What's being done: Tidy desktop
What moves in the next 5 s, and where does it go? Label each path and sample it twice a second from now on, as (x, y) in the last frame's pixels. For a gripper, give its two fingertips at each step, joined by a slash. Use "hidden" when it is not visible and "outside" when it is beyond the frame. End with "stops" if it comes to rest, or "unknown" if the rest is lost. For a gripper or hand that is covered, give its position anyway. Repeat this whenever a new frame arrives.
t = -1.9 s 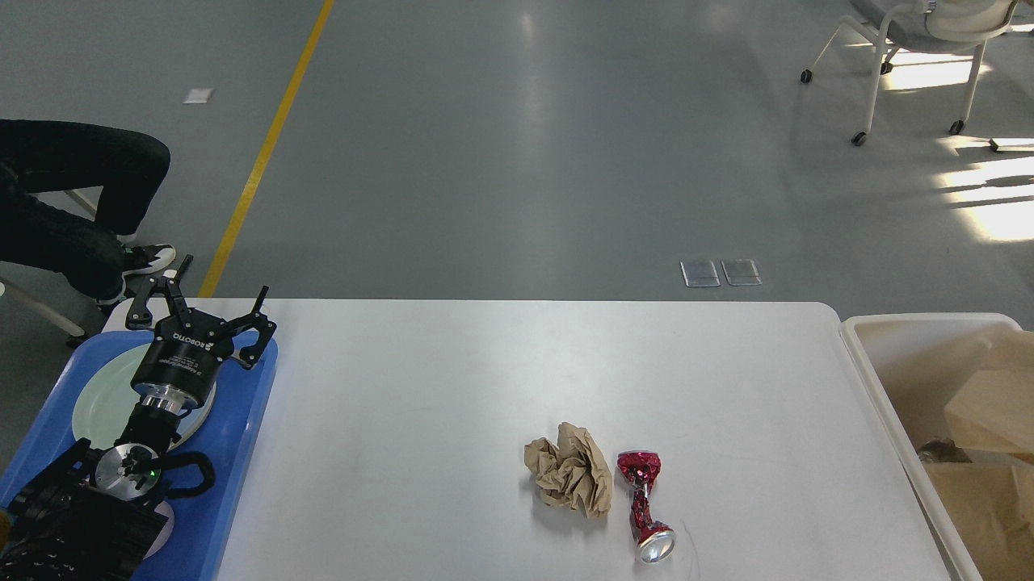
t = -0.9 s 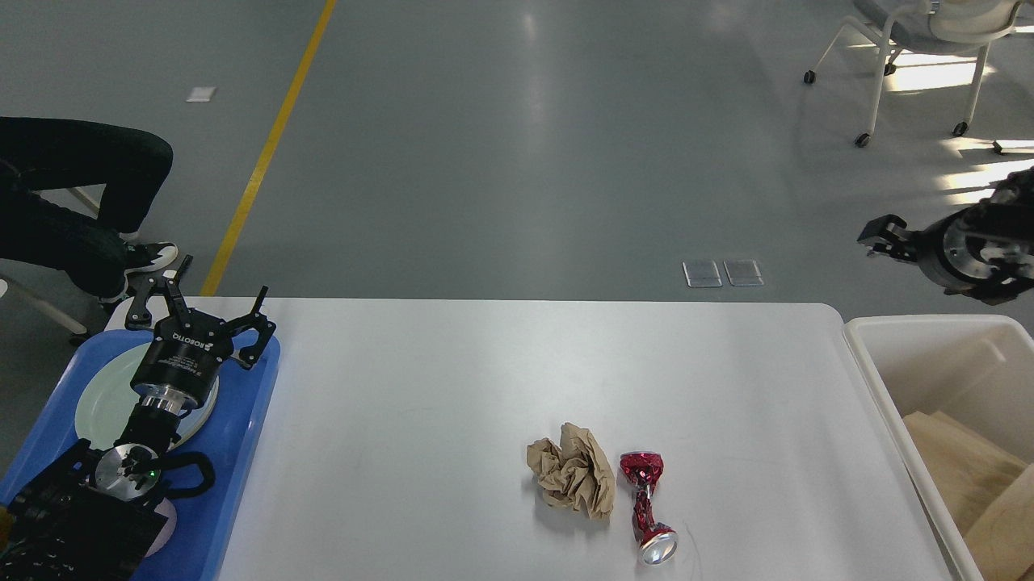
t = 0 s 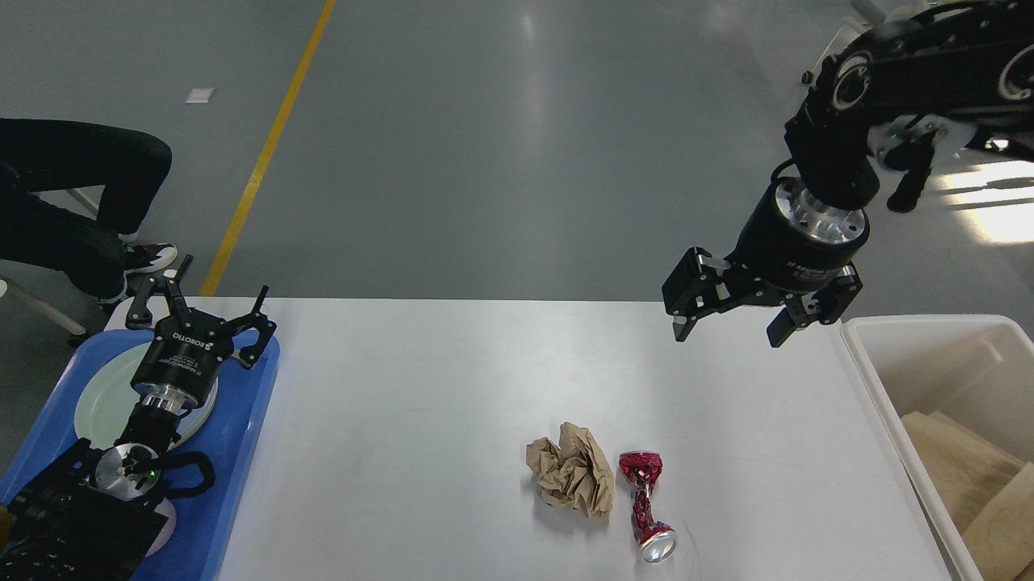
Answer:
crushed red can: (646, 507) (646, 507) (646, 507) (646, 507) (646, 507) (662, 475) (692, 416) (741, 335) (838, 211) (972, 290) (1023, 381)
robot's right gripper: (676, 345)/(761, 349) (658, 434)/(729, 442) (639, 491)/(689, 492) (639, 508)/(687, 507) (617, 513)/(662, 513) (637, 514)/(637, 514) (660, 465)/(660, 465) (737, 343)/(737, 343) (824, 192)/(824, 192) (990, 308)/(1011, 324) (1023, 360)/outside

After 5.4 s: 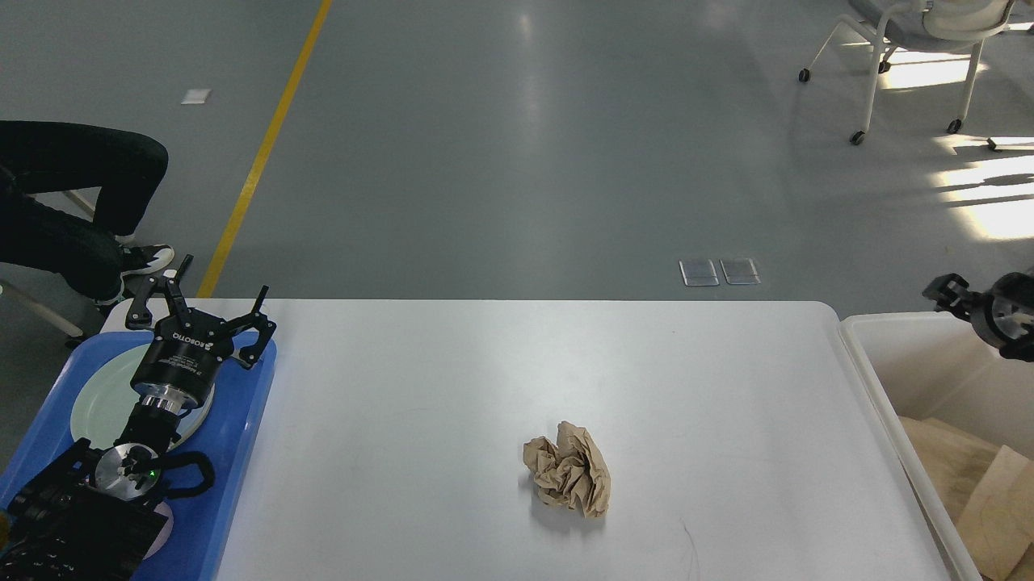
crumpled brown paper ball: (570, 471) (570, 471) (570, 471) (570, 471) (570, 471) (574, 461) (616, 352) (659, 242) (794, 232) (957, 343) hidden
robot's right gripper: (950, 312)/(1017, 356) (789, 231)/(863, 256) (678, 237)/(768, 238) (557, 386)/(628, 387) (551, 440)/(618, 444) (564, 456)/(605, 461) (578, 470)/(578, 470) (675, 248)/(675, 248) (860, 180)/(860, 180) (1009, 337)/(1032, 359) (1007, 365)/outside

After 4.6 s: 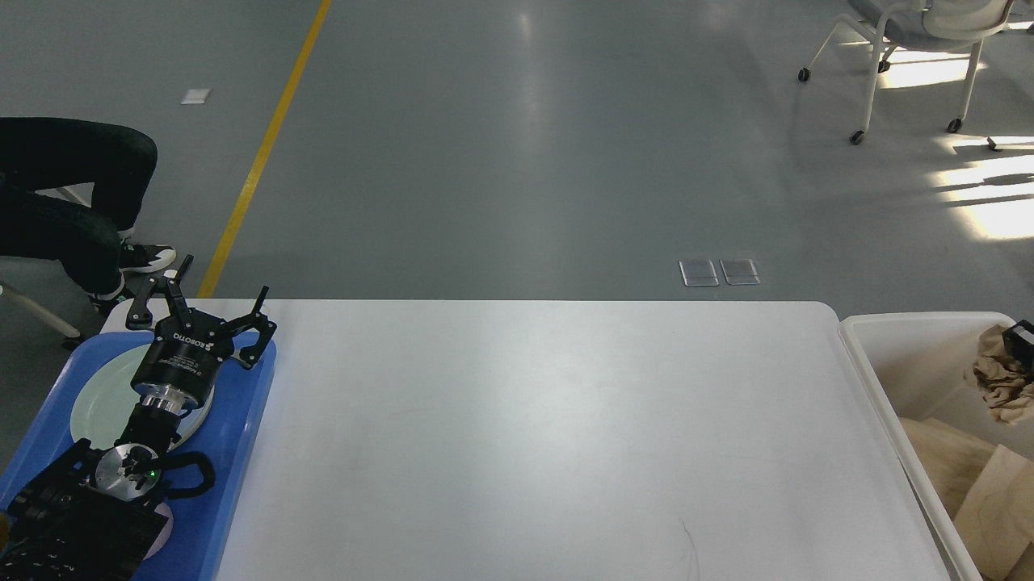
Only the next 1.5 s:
robot's right gripper: (1010, 348)/outside (988, 350)/outside (908, 165)/(884, 231) unknown

